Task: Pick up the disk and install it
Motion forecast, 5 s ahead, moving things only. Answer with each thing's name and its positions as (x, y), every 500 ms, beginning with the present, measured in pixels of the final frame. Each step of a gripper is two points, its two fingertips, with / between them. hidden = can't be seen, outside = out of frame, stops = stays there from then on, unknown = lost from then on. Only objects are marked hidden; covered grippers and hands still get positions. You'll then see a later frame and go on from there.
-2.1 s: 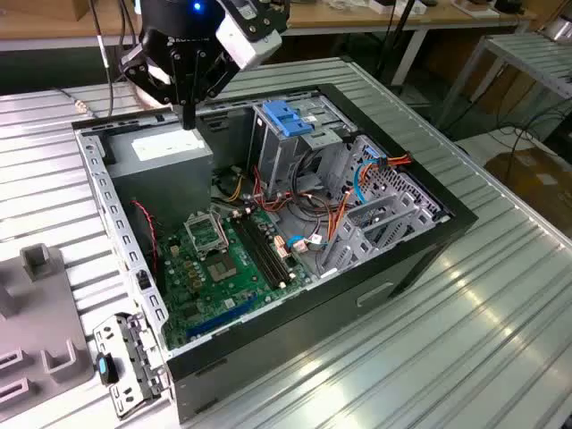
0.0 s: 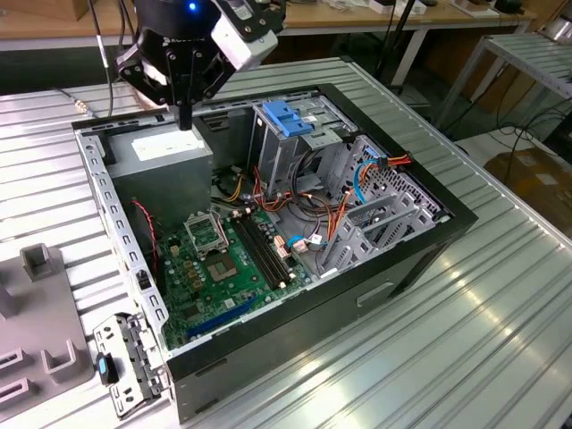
gripper: (186, 129)/(185, 129) (184, 129)/(184, 129) (183, 129)/(183, 129) (182, 129)/(182, 130) (181, 130)/(181, 130) (180, 130)/(180, 130) (179, 130)/(179, 130) (178, 130)/(178, 131) (177, 131)/(176, 131) stops

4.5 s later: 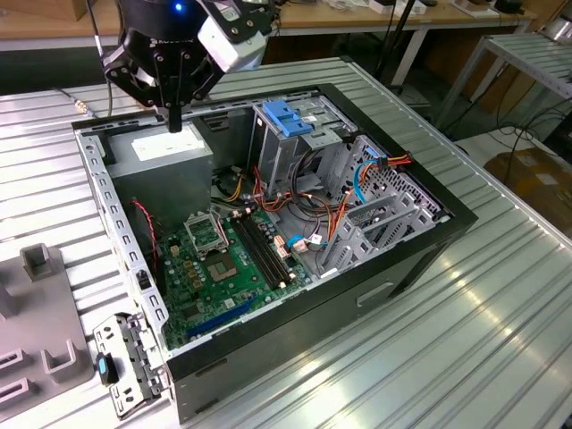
gripper: (175, 131)/(175, 131) (174, 131)/(173, 131) (172, 132)/(172, 132) (171, 132)/(171, 132) (170, 132)/(169, 132) (169, 133)/(169, 133) (168, 133)/(167, 133) (166, 133)/(166, 133) (164, 134)/(164, 134) (160, 135)/(160, 135) (157, 135)/(156, 135)

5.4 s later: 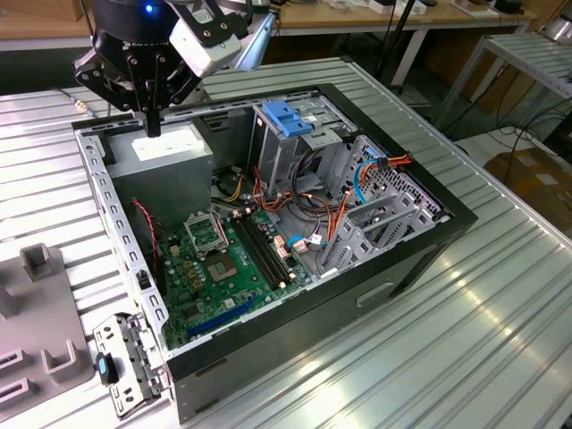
gripper: (155, 136)/(154, 136) (153, 136)/(152, 136) (152, 137)/(151, 137) (150, 137)/(149, 137) (147, 138)/(147, 138) (143, 138)/(142, 139) (142, 139)/(141, 139) (142, 139)/(141, 139) (140, 139)/(140, 139) (137, 140)/(137, 140) (135, 140)/(134, 140)

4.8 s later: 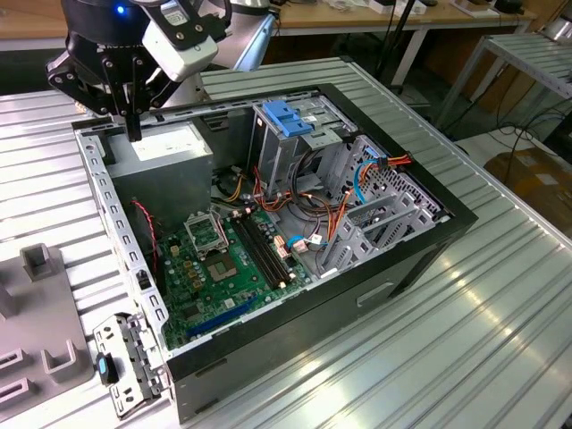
gripper: (136, 140)/(135, 140) (133, 141)/(133, 141) (131, 141)/(130, 141) (129, 142)/(128, 142) (126, 142)/(126, 142) (124, 143)/(123, 143) (122, 143)/(121, 143) (119, 144)/(119, 144) (116, 145)/(116, 145) (114, 145)/(113, 145) (112, 146)/(111, 146)

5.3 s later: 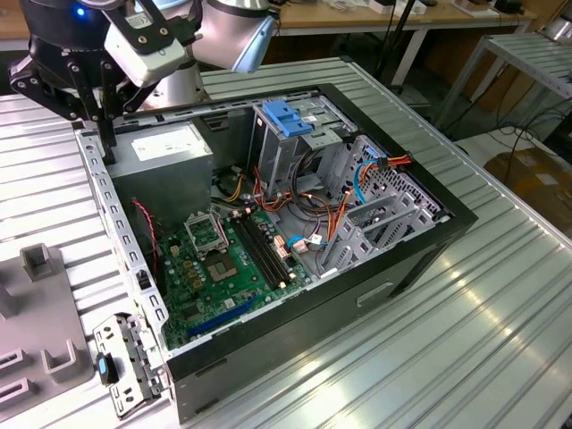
gripper: (110, 146)/(109, 146) (107, 147)/(107, 147) (105, 147)/(104, 147) (103, 148)/(102, 148) (100, 148)/(99, 149) (97, 149)/(97, 149) (94, 150)/(93, 150) (90, 150)/(89, 150) (87, 150)/(86, 150) (83, 150)/(83, 150) (80, 151)/(80, 151)

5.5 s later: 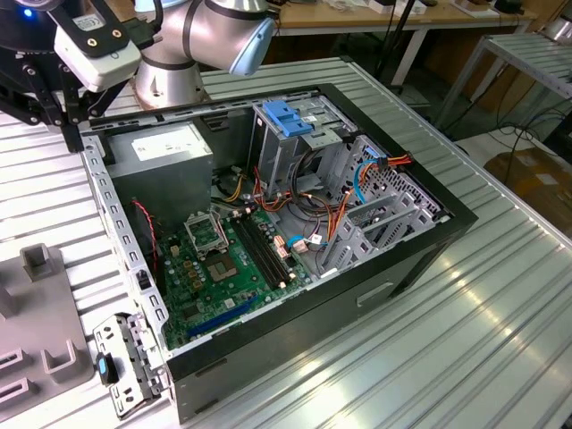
gripper: (78, 151)/(77, 151) (77, 152)/(76, 152) (75, 152)/(74, 152) (71, 153)/(71, 153) (69, 154)/(68, 154) (66, 155)/(66, 155) (63, 156)/(62, 156) (60, 157)/(59, 157) (56, 158)/(56, 158) (53, 160)/(52, 160) (48, 162)/(47, 162)

